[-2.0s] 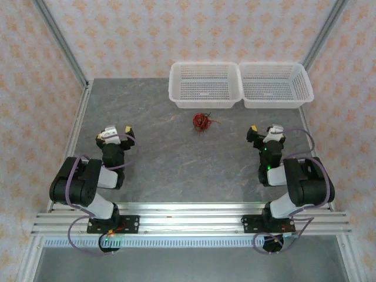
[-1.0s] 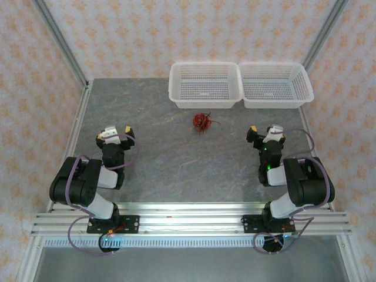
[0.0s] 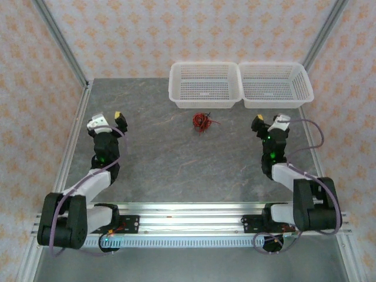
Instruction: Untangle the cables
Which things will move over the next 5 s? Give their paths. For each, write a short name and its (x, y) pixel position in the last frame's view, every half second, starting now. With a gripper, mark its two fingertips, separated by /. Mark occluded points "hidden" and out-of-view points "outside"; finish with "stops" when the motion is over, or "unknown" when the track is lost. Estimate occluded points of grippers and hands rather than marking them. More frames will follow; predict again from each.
red cable: (201, 122) (201, 122) (201, 122) (201, 122) (200, 124) (193, 157) (196, 158) (198, 158) stops
black cable: (203, 120) (203, 120) (203, 120) hidden (201, 123) (194, 157) (198, 158) (200, 158) stops
robot's left gripper: (97, 120)/(116, 113) (112, 125)/(128, 117) (127, 130)/(143, 124) (129, 132)/(145, 126) (129, 134)/(146, 128) (135, 141)/(153, 136) (164, 159)/(180, 158) (178, 163)/(194, 166) (186, 157)/(200, 160) (192, 156)/(201, 159) (200, 154)/(200, 154)
robot's right gripper: (261, 117)/(279, 123) (226, 115)/(245, 118) (197, 121)/(214, 124) (197, 121)/(211, 123) (200, 127)/(205, 128) (194, 158)/(199, 159) (200, 152)/(212, 155) (221, 147)/(233, 152) (220, 149)/(233, 154) (221, 149)/(233, 154) (216, 155)/(228, 159)

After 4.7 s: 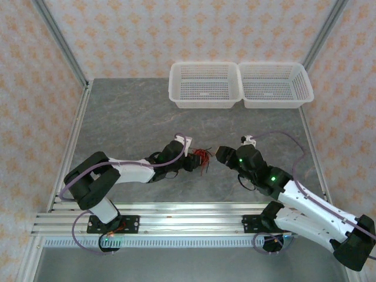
red cable: (201, 157) (199, 157) (197, 156) (194, 154) (191, 153) (189, 153) (188, 152) (188, 150) (187, 145) (187, 141) (187, 140)
black cable: (203, 157) (200, 156) (197, 155) (194, 153) (192, 152) (190, 152) (188, 151) (188, 148) (187, 144) (186, 141) (186, 140)
robot's left gripper: (195, 156)/(200, 157) (201, 154)/(201, 154) (193, 156)/(193, 156) (190, 154)/(190, 154) (189, 153)/(189, 153) (186, 153)/(186, 153) (185, 152)/(185, 152) (173, 135)/(182, 134) (173, 145)/(182, 145) (180, 152)/(191, 152) (182, 148)/(191, 148)
robot's right gripper: (220, 150)/(232, 154) (214, 156)/(225, 159) (208, 152)/(216, 154) (198, 158)/(204, 159) (194, 153)/(200, 154) (194, 155)/(197, 155) (193, 154)/(194, 154) (197, 154)/(197, 154) (197, 144)/(197, 144) (194, 146)/(195, 146) (194, 145)/(194, 145)

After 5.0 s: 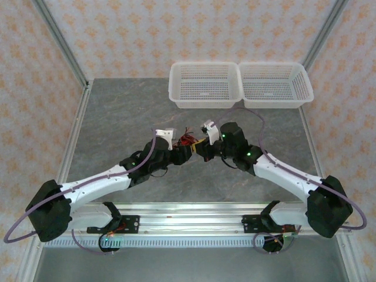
black cable: (186, 140) (186, 138) (186, 137) (185, 136) (185, 135) (184, 133) (186, 133) (191, 135) stops
robot's left gripper: (182, 148)/(191, 148) (187, 147)/(188, 147) (185, 146)/(186, 146) (185, 147)/(186, 146) (184, 144)/(185, 144) (184, 142)/(184, 141) (181, 141)/(181, 141) (180, 145)/(181, 144) (173, 141)/(175, 140) (181, 145)/(189, 143) (185, 147)/(195, 143)
robot's right gripper: (194, 145)/(194, 145) (194, 143)/(194, 143) (196, 135)/(197, 134) (195, 138)/(201, 137) (192, 139)/(197, 138) (192, 138)/(192, 138) (198, 131)/(198, 131) (207, 130)/(207, 130) (210, 134)/(210, 134) (207, 136)/(207, 136) (205, 138)/(205, 138)

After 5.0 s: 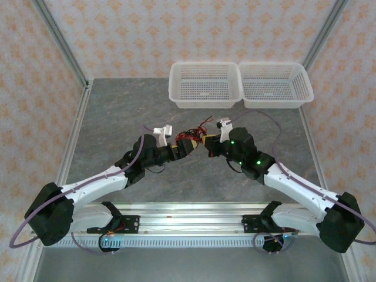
red cable: (192, 136) (196, 140) (200, 144) (204, 146) (200, 153) (199, 155) (199, 156) (199, 156) (201, 154) (210, 152) (209, 152)
black cable: (193, 135) (198, 138) (202, 142) (206, 145) (208, 155) (208, 157) (207, 157) (207, 157) (210, 156) (218, 153) (218, 153)
robot's left gripper: (185, 147)/(195, 143) (184, 141)/(196, 136) (190, 142)/(201, 137) (199, 139)/(199, 139) (181, 141)/(182, 141) (166, 145)/(173, 143) (159, 145)/(170, 142) (177, 149)/(189, 147) (190, 149)/(193, 149) (164, 146)/(170, 143) (190, 135)/(199, 135)
robot's right gripper: (205, 138)/(205, 137) (204, 142)/(205, 142) (206, 146)/(206, 146) (212, 150)/(212, 150) (227, 168)/(227, 168) (229, 168)/(231, 169) (222, 156)/(237, 162) (216, 159)/(233, 165) (225, 162)/(225, 162) (236, 159)/(237, 159) (232, 157)/(233, 157)

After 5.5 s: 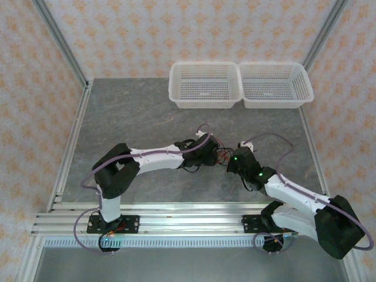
red cable: (209, 152) (209, 152) (206, 149) (193, 142) (186, 151) (184, 159) (183, 161) (182, 162) (183, 163) (181, 162) (176, 160)
black cable: (218, 153) (217, 152) (214, 150) (205, 146) (201, 149) (199, 154) (199, 154) (198, 155) (199, 158) (196, 158) (191, 154)
robot's left gripper: (206, 156)/(213, 156) (198, 152)/(206, 152) (195, 148)/(198, 148) (182, 142)/(182, 142) (171, 149)/(171, 149) (169, 159)/(169, 159) (163, 161)/(165, 160) (160, 165)/(162, 164) (155, 162)/(162, 158) (141, 159)/(149, 154) (129, 149)/(139, 142)
robot's right gripper: (233, 159)/(234, 159) (232, 159)/(233, 160) (231, 160)/(232, 160) (233, 160)/(234, 160) (238, 160)/(239, 160) (226, 151)/(236, 153) (186, 148)/(197, 148) (170, 154)/(179, 154) (179, 153)/(179, 153) (195, 154)/(196, 154) (188, 140)/(188, 140)

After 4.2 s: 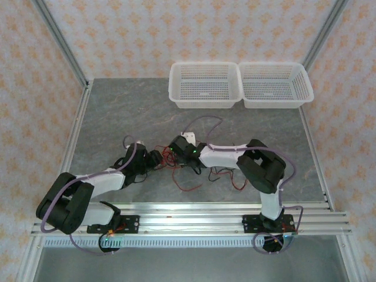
red cable: (183, 164) (179, 161) (175, 159) (172, 157) (172, 157) (177, 158) (184, 159) (189, 160) (189, 159) (190, 157) (186, 155)
black cable: (200, 160) (194, 156) (189, 153) (186, 151) (186, 151) (190, 152) (196, 154) (201, 156) stops
robot's left gripper: (152, 161)/(159, 156) (135, 159)/(144, 153) (127, 151)/(138, 144) (129, 154)/(140, 148) (138, 158)/(149, 153) (127, 155)/(139, 148) (127, 143)/(139, 135) (151, 146)/(165, 142) (156, 148)/(170, 145) (154, 148)/(169, 144) (126, 150)/(140, 144)
robot's right gripper: (186, 154)/(187, 154) (196, 152)/(197, 152) (173, 134)/(173, 134) (168, 139)/(174, 138) (156, 140)/(167, 138) (166, 144)/(174, 143) (181, 148)/(181, 148) (180, 149)/(180, 149) (181, 149)/(187, 149) (188, 144)/(201, 147) (201, 142)/(214, 146)

